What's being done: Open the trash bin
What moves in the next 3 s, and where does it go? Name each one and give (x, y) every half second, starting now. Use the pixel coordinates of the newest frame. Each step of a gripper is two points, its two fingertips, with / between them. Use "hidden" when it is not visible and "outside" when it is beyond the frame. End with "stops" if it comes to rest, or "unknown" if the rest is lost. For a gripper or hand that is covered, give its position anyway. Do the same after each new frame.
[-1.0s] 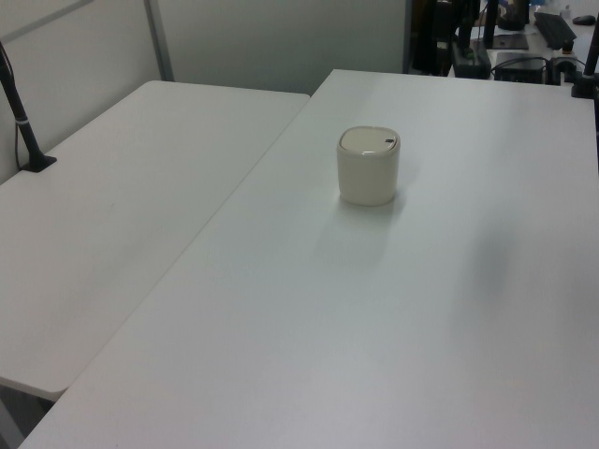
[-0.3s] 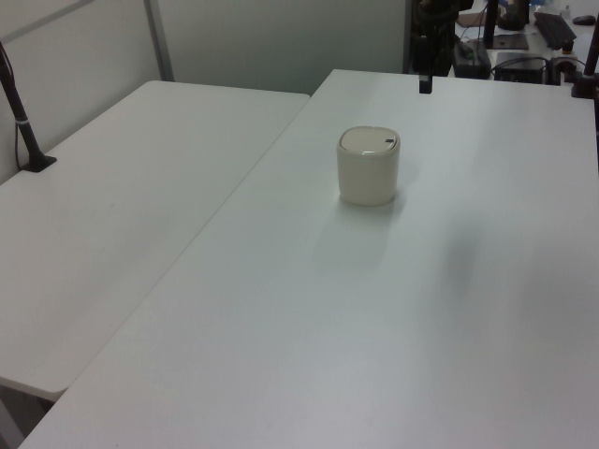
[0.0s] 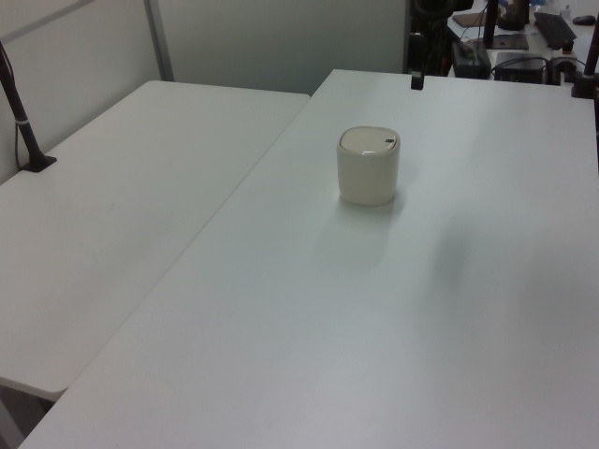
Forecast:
white trash bin lid: (368, 139) (368, 139) (368, 139) (368, 140) (368, 141) (364, 137) (348, 115)
gripper: (431, 75)/(417, 89) (400, 86)/(399, 87) (387, 116)/(387, 117) (388, 143)/(388, 144) (386, 146)/(386, 146) (385, 138)/(384, 139) (431, 86)/(426, 96)

